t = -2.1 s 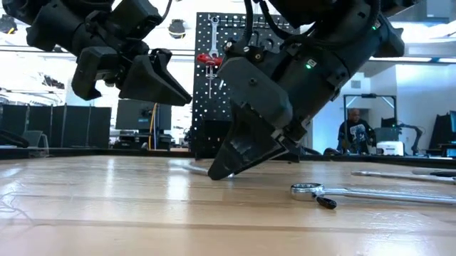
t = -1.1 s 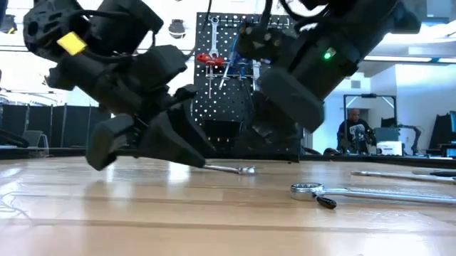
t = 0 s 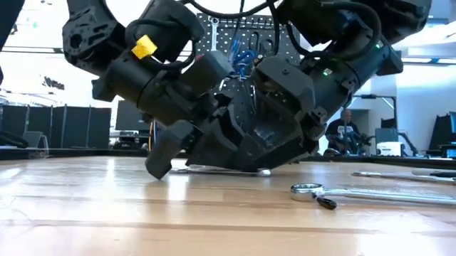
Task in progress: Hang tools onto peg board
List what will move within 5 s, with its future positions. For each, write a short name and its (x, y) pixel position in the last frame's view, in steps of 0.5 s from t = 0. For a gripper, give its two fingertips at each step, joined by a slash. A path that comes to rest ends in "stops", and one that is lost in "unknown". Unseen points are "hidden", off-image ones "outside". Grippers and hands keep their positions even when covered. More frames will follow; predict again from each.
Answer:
silver combination wrench: (219, 171) (219, 171) (219, 171) (225, 170) (263, 172) (308, 176) (308, 176) (303, 174) (300, 173) (294, 166) (287, 157)
robot's left gripper: (246, 182)/(241, 194) (248, 181)/(244, 192) (246, 148)/(244, 160) (230, 165)/(225, 173) (241, 187)/(238, 197) (241, 188)/(239, 192) (227, 168)/(226, 171) (228, 168)/(225, 172) (236, 164)/(228, 169) (243, 155)/(236, 166) (246, 155)/(240, 162)
robot's right gripper: (231, 171)/(245, 181) (228, 162)/(243, 177) (219, 132)/(233, 154) (239, 157)/(254, 175) (234, 149)/(248, 171) (240, 135)/(248, 154) (305, 187)/(305, 176) (299, 208)/(299, 207) (290, 194)/(290, 193) (281, 161)/(281, 161) (277, 156)/(277, 156)

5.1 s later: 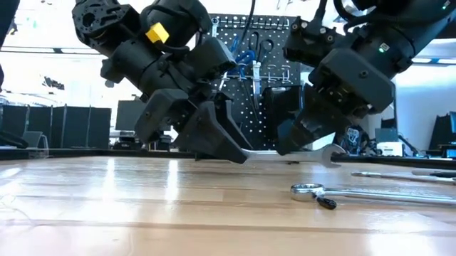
silver combination wrench: (286, 155) (282, 156) (278, 162) (260, 155) (226, 98) hidden hidden hidden (226, 24) (227, 30) (230, 35)
robot's left gripper: (246, 155)/(241, 161) (237, 165)/(236, 165) (235, 164)/(234, 164) (211, 139)/(209, 141) (170, 69)/(169, 69) (156, 62)/(155, 61) (161, 74)/(161, 74) stops
robot's right gripper: (274, 153)/(274, 153) (271, 150)/(272, 150) (258, 181)/(261, 176) (248, 173)/(249, 173) (205, 113)/(206, 114) (195, 10)/(196, 12) outside (212, 2)/(212, 4) (211, 2)/(211, 4) (213, 12)/(213, 13) (213, 19)/(213, 21)

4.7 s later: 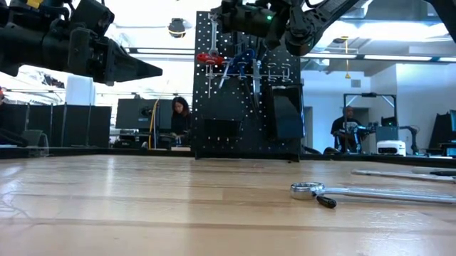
silver combination wrench: (228, 33) (231, 36) (233, 37) stops
black pegboard with tools: (247, 86) (247, 86) (247, 86) (248, 86) (248, 86) (248, 86) (248, 86) (255, 86) (260, 86) stops
robot's left gripper: (162, 74)/(161, 74) (162, 74)/(161, 74) (162, 74)/(161, 74) (162, 74)/(161, 74) (162, 74)/(161, 74) (162, 75)/(161, 74) (177, 64)/(177, 64) (176, 66)/(176, 66) (176, 65)/(176, 65) (176, 66)/(176, 66) (173, 71)/(173, 71)
robot's right gripper: (214, 13)/(214, 14) (213, 19)/(213, 21) (214, 10)/(214, 21) (216, 7)/(216, 23) (212, 24)/(214, 37) (209, 24)/(212, 37) (207, 27)/(212, 40) (210, 34)/(214, 43) (217, 43)/(222, 50) (217, 54)/(224, 63) (219, 44)/(228, 54)

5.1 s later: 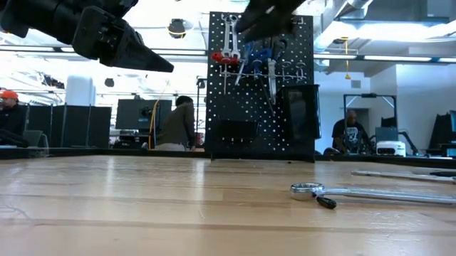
large silver combination wrench: (382, 195) (382, 195) (382, 195) (382, 195) (382, 195) (318, 181) (294, 176) (278, 174) stops
robot's left gripper: (172, 71)/(172, 71) (180, 69)/(180, 69) (214, 103)/(214, 103) (252, 131)/(252, 131) (248, 97)/(248, 97) (250, 88)/(250, 88) (254, 90)/(254, 90) (253, 93)/(253, 93) (252, 94)/(252, 94) (231, 112)/(231, 112) (211, 102)/(211, 102)
robot's right gripper: (233, 35)/(241, 44) (333, 29)/(330, 36) (439, 141)/(400, 145) outside/(433, 205) (420, 227)/(379, 201) (374, 212)/(356, 200) (320, 199)/(319, 194) (288, 184)/(289, 180) (262, 161)/(258, 163) (237, 146)/(231, 145) (232, 154)/(226, 152)

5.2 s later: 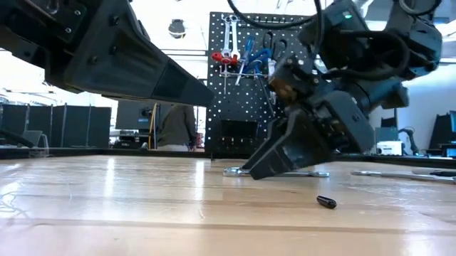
large silver combination wrench: (276, 174) (276, 174) (276, 171) (294, 136) (313, 100) (317, 123) (318, 160) (316, 183) (309, 184) (294, 183) (266, 180)
robot's left gripper: (211, 101)/(211, 101) (223, 105)/(223, 105) (229, 104)/(229, 104) (221, 95)/(221, 95) (253, 100)/(262, 93) (262, 97)/(271, 90) (282, 73)/(289, 66) (266, 119)/(266, 119) (245, 152)/(245, 152) (217, 156)/(217, 156) (206, 131)/(206, 131)
robot's right gripper: (247, 177)/(240, 173) (265, 214)/(263, 207) (261, 206)/(261, 205) (284, 103)/(284, 104) (286, 86)/(286, 86) (287, 85)/(286, 85) (287, 84)/(286, 84) (303, 101)/(299, 102) (356, 145)/(343, 146) (247, 198)/(240, 191) (237, 108)/(233, 108)

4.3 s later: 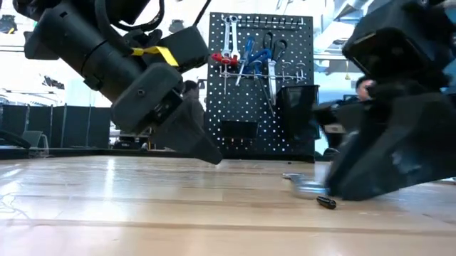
large silver combination wrench: (305, 184) (277, 181) (249, 178) (232, 176) (251, 175) (263, 140) (259, 149) (253, 168) (256, 181) (264, 179) (271, 177)
robot's left gripper: (217, 159)/(217, 159) (210, 150)/(210, 150) (190, 137)/(190, 137) (184, 139)/(184, 140) (178, 143)/(178, 144) (216, 134)/(219, 139) (242, 127)/(246, 126) (237, 144)/(239, 144) (225, 161)/(225, 161) (214, 172)/(214, 172) (213, 144)/(215, 144)
robot's right gripper: (332, 224)/(317, 216) (241, 116)/(236, 115) (218, 158)/(214, 156) (227, 207)/(219, 199) (234, 202)/(233, 200) (248, 135)/(247, 133) (246, 134)/(245, 132) (245, 131)/(244, 131) (252, 148)/(243, 144) (257, 230)/(251, 224) (256, 197)/(254, 195)

